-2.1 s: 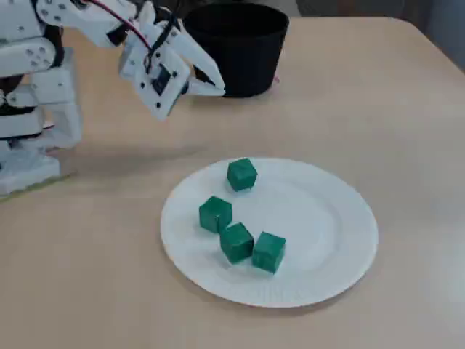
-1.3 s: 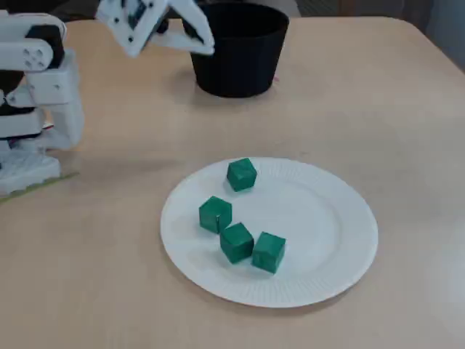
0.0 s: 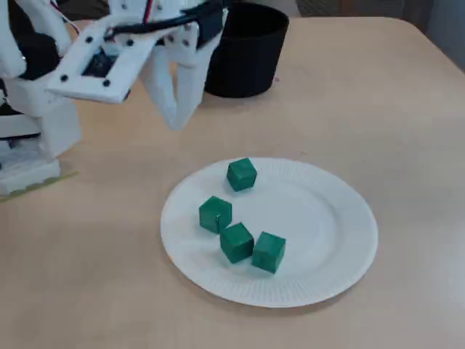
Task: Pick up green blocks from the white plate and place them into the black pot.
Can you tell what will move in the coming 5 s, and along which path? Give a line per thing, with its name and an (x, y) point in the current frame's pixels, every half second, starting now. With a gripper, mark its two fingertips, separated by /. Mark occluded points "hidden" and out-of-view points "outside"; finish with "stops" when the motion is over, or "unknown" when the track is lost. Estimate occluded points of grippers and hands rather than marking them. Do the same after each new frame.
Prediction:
green block: (215, 214) (215, 214) (215, 214) (215, 214) (252, 168) hidden hidden hidden hidden hidden hidden
gripper: (179, 130)/(179, 130) (154, 161)/(201, 182) (170, 184)/(236, 215) (188, 202)/(235, 223) (222, 208)/(238, 213) (293, 4)/outside outside (240, 3)/outside (256, 20)/(257, 18) (219, 123)/(219, 123) (217, 128)/(217, 128)

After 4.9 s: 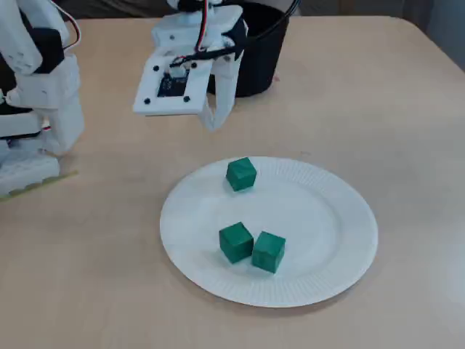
green block: (241, 174) (241, 174) (241, 174) (241, 174) (241, 174) (257, 143) (277, 104) (296, 65) hidden (246, 10) hidden
gripper: (220, 131)/(220, 131) (204, 141)/(204, 141) (207, 152)/(207, 152) (206, 163)/(253, 167) (217, 176)/(269, 181) (216, 174)/(262, 178) (218, 181)/(233, 183) (284, 112)/(303, 110) outside (248, 33)/(258, 25) (243, 42)/(269, 22)

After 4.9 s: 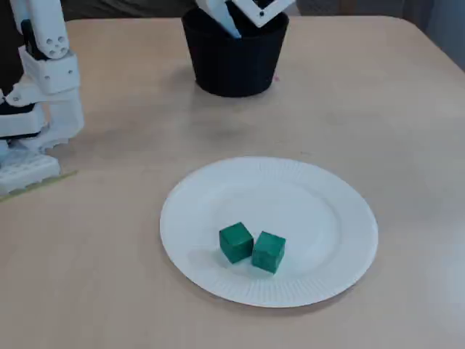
green block: (269, 252) (269, 252) (269, 252) (269, 252) (269, 252) (269, 252) (269, 252) (269, 252) (269, 252) (287, 243) (341, 220)
gripper: (245, 39)/(278, 14) (265, 30)/(265, 30) (263, 122)/(263, 122) (284, 163)/(285, 163) (294, 190)/(294, 190) (281, 216)/(281, 224) (258, 223)/(255, 243) (266, 223)/(259, 253) (260, 231)/(250, 260) (274, 242)/(271, 256) (378, 172)/(391, 180)

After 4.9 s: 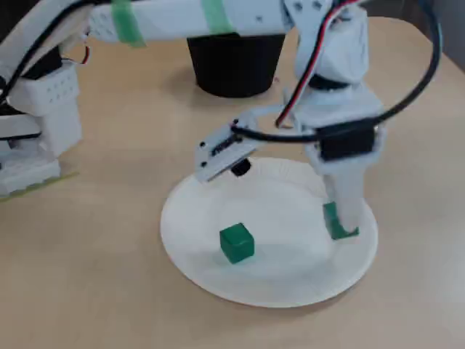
green block: (341, 220) hidden hidden (243, 1) hidden hidden hidden hidden hidden hidden hidden
green block: (237, 243) (237, 243) (237, 243) (237, 243) (237, 243) (237, 243) (237, 243) (237, 243) (237, 243) (243, 233) hidden
gripper: (342, 211)/(348, 224) outside (236, 3)/outside outside (270, 20)/(270, 20) (239, 137)/(248, 144) (196, 186)/(214, 224) (205, 211)/(226, 249) (219, 229)/(236, 259) (243, 233)/(253, 245) outside

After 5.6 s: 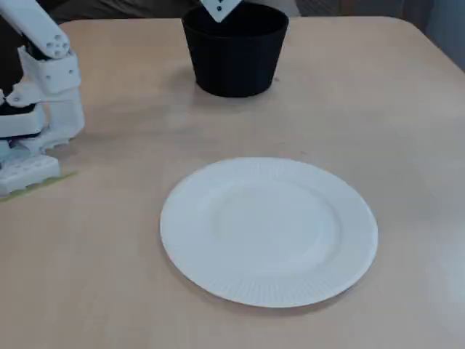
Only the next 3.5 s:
gripper: outside (243, 3)/outside outside (243, 38)/(243, 38) (225, 70)/(225, 70) (205, 121)/(205, 121) stops

